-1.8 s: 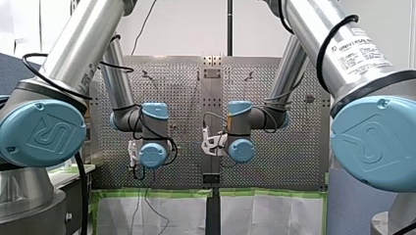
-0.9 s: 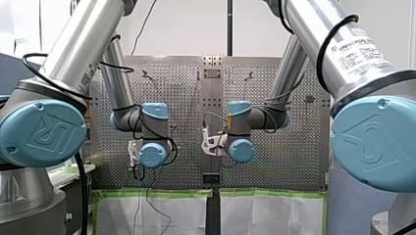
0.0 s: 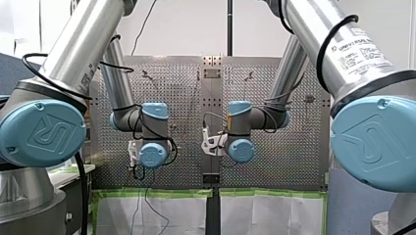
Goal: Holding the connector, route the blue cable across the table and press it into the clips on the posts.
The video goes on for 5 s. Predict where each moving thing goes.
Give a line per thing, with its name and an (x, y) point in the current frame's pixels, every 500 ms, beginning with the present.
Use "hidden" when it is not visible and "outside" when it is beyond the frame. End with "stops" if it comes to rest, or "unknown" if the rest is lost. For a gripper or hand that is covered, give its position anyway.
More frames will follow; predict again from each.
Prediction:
thin blue cable with connector: (153, 182) (153, 182) (153, 182) (153, 182) (153, 182) (153, 182) (151, 182) (149, 182) (148, 177) (145, 166) (139, 156)
robot's left gripper: (169, 142) (169, 142) (169, 142) (169, 142) (170, 142) (170, 142) (159, 145) (159, 145) (159, 138) (153, 117) (144, 105)
robot's right gripper: (222, 140) (222, 140) (222, 140) (222, 140) (222, 140) (222, 140) (225, 153) (227, 162) (219, 143) (210, 117) (198, 97)

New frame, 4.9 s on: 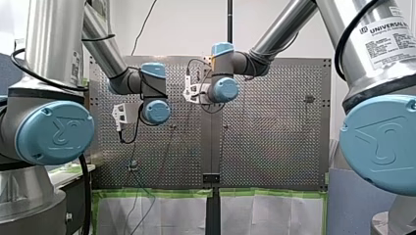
thin blue cable with connector: (140, 157) (136, 151) (134, 146) (135, 144) (136, 143) (132, 143) (130, 144) (129, 146) (131, 147) (136, 148) (151, 149)
robot's left gripper: (145, 108) (144, 91) (139, 79) (142, 79) (139, 67) (136, 68) (133, 74) (133, 77) (132, 82) (132, 83) (134, 86)
robot's right gripper: (200, 98) (192, 99) (188, 88) (186, 76) (185, 71) (182, 72) (179, 76) (179, 77) (181, 72) (183, 73) (184, 75)

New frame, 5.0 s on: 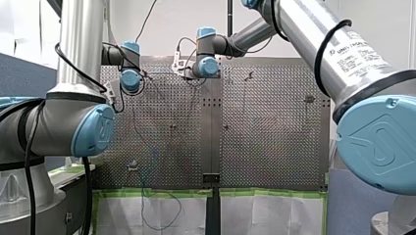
thin blue cable with connector: (151, 149) (146, 148) (140, 147) (142, 146) (141, 146) (142, 146) (143, 146) (143, 147) (143, 147) (150, 150) (149, 155)
robot's left gripper: (134, 86) (134, 82) (137, 76) (146, 65) (152, 69) (156, 72) (158, 77) (156, 77) (154, 81) (154, 90) (154, 101)
robot's right gripper: (184, 75) (184, 75) (186, 75) (186, 76) (187, 76) (187, 76) (187, 76) (187, 76) (185, 77) (187, 89) (190, 103)

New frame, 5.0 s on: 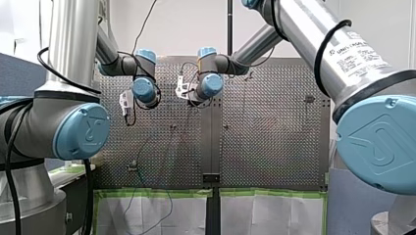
thin blue cable with connector: (149, 155) (142, 154) (144, 148) (147, 143) (149, 138) (150, 135) stops
robot's left gripper: (154, 101) (156, 120) (160, 127) (163, 127) (161, 130) (159, 124) (157, 124) (156, 130) (158, 132) (166, 121) (168, 123)
robot's right gripper: (190, 103) (194, 114) (196, 124) (202, 128) (206, 128) (211, 125) (211, 123) (210, 123) (211, 125) stops

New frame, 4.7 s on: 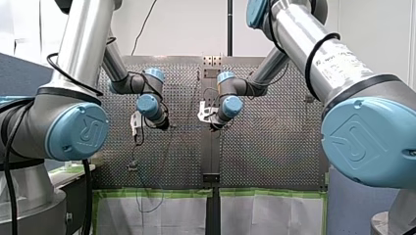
thin blue cable with connector: (150, 134) (150, 134) (150, 134) (150, 134) (150, 134) (150, 134) (151, 134) (153, 130) (155, 123) (158, 117) (158, 114)
robot's left gripper: (166, 124) (176, 119) (188, 119) (188, 123) (191, 126) (189, 126) (186, 123) (185, 111) (183, 97) (183, 76) (185, 62)
robot's right gripper: (213, 127) (214, 127) (215, 126) (216, 126) (216, 126) (216, 126) (216, 122) (217, 105) (223, 91) (227, 75) (230, 59)

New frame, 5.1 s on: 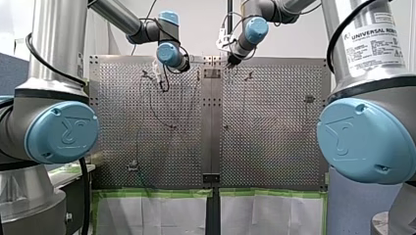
robot's left gripper: (187, 64) (188, 75) (189, 78) (187, 80) (185, 82) (185, 81) (186, 74) (196, 64) (209, 65) (215, 70) (217, 73)
robot's right gripper: (230, 63) (231, 74) (236, 75) (239, 74) stops

